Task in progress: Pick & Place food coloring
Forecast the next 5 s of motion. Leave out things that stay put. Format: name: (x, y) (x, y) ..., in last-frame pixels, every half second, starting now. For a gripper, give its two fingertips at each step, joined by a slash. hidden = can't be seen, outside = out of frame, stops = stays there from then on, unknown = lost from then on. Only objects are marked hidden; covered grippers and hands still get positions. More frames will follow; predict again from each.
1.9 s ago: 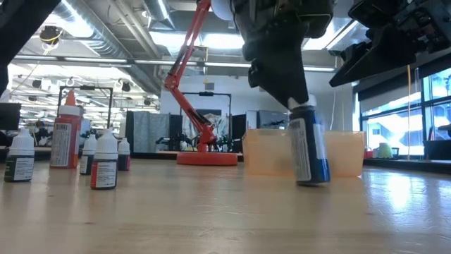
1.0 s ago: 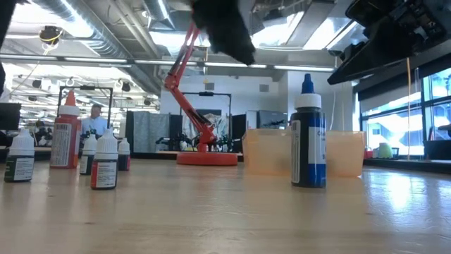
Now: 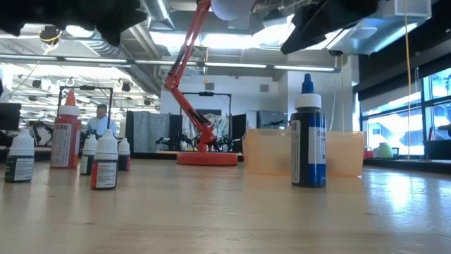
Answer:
blue food coloring bottle: (308, 133) (308, 133) (308, 133) (308, 133) (308, 133) (297, 62) (282, 99) (278, 129) (279, 143) stops
robot's left gripper: (147, 14)/(141, 4) (141, 30)/(134, 19) (141, 30)/(134, 19) (140, 33)/(134, 23) (140, 34)/(133, 24) stops
robot's right gripper: (300, 39)/(282, 52) (304, 55)/(280, 72) (317, 92)/(294, 101) (313, 98)/(294, 105) (311, 108)/(296, 112) (299, 34)/(288, 44) (279, 80)/(279, 79) (274, 118)/(275, 116) (278, 131)/(280, 127) stops

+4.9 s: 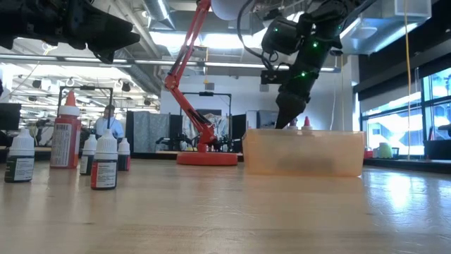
robot's left gripper: (140, 36)/(133, 27) (140, 36)/(133, 27) (140, 36)/(133, 27) (140, 36)/(133, 27) (140, 37)/(133, 25) (142, 30)/(132, 11) (146, 31)/(139, 11) (102, 87)/(108, 79) (87, 106)/(95, 103) (81, 110)/(89, 107) (70, 114)/(77, 113)
robot's right gripper: (277, 131)/(279, 127) (278, 128)/(281, 122) (270, 118)/(275, 112) (276, 85)/(278, 82) (328, 57)/(323, 60) (352, 69)/(343, 73) stops

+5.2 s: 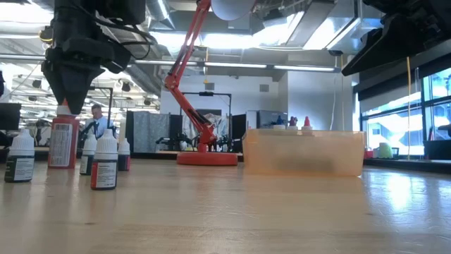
orange food coloring bottle: (64, 131) (65, 131) (76, 123) (160, 86) (204, 107) (207, 134) stops
robot's left gripper: (70, 115)/(77, 115) (70, 115)/(75, 115) (83, 108)/(85, 107) (167, 57)/(169, 50) (211, 99)/(211, 94) (206, 118)/(205, 114) (209, 110)/(209, 103) (208, 35)/(207, 22) (158, 32)/(152, 17) (141, 64)/(136, 55) (141, 63)/(137, 53)
robot's right gripper: (352, 70)/(343, 73) (352, 70)/(343, 73) (352, 70)/(343, 73) (352, 70)/(343, 73) (352, 70)/(343, 73) (352, 70)/(343, 73) (352, 70)/(343, 73) (350, 71)/(341, 74) (308, 49)/(301, 55) (222, 63)/(222, 69) (200, 105)/(200, 108)

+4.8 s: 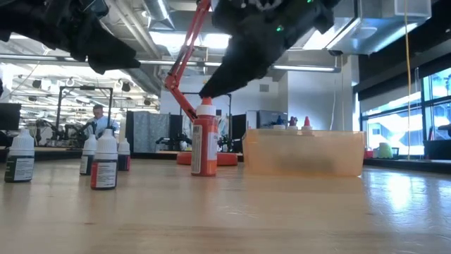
robot's right gripper: (201, 96)/(202, 99) (204, 109)/(204, 112) (203, 109)/(203, 111) (204, 109)/(204, 112) (218, 95)/(216, 100) (208, 80)/(205, 86) (203, 103)/(201, 106) (200, 102)/(198, 107) (201, 101)/(197, 107) (198, 104)/(198, 108) (203, 95)/(202, 99)

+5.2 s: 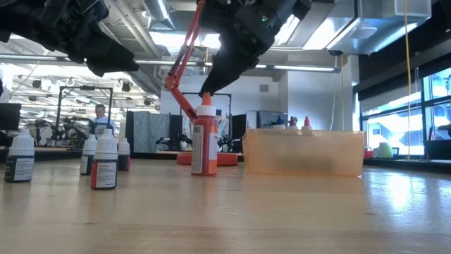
orange food coloring bottle: (205, 134) (205, 134) (205, 134) (205, 134) (200, 128) (247, 106) (276, 114) (280, 135) (273, 132) (268, 142) (268, 144)
robot's right gripper: (204, 90)/(201, 96) (204, 103)/(200, 108) (201, 107)/(199, 110) (202, 113)/(200, 116) (198, 107)/(196, 108) (241, 55)/(241, 56) (270, 100)/(271, 99) (276, 121)/(278, 118) (269, 117)/(271, 115) (262, 132)/(264, 128) (263, 130)/(266, 125)

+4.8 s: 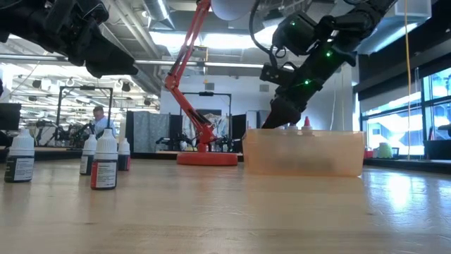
robot's left gripper: (138, 71)/(134, 63) (138, 71)/(134, 62) (138, 71)/(134, 62) (138, 71)/(134, 63) (138, 71)/(134, 62) (138, 71)/(134, 62) (139, 70)/(135, 61) (142, 60)/(139, 49) (148, 71)/(140, 58) (142, 132)/(133, 126) (134, 145)/(127, 143)
robot's right gripper: (262, 131)/(265, 127) (262, 127)/(265, 121) (252, 108)/(256, 102) (268, 125)/(273, 123) (272, 149)/(278, 146) (269, 148)/(275, 144) (278, 131)/(284, 129) (323, 85)/(322, 84) (337, 83)/(335, 81) stops

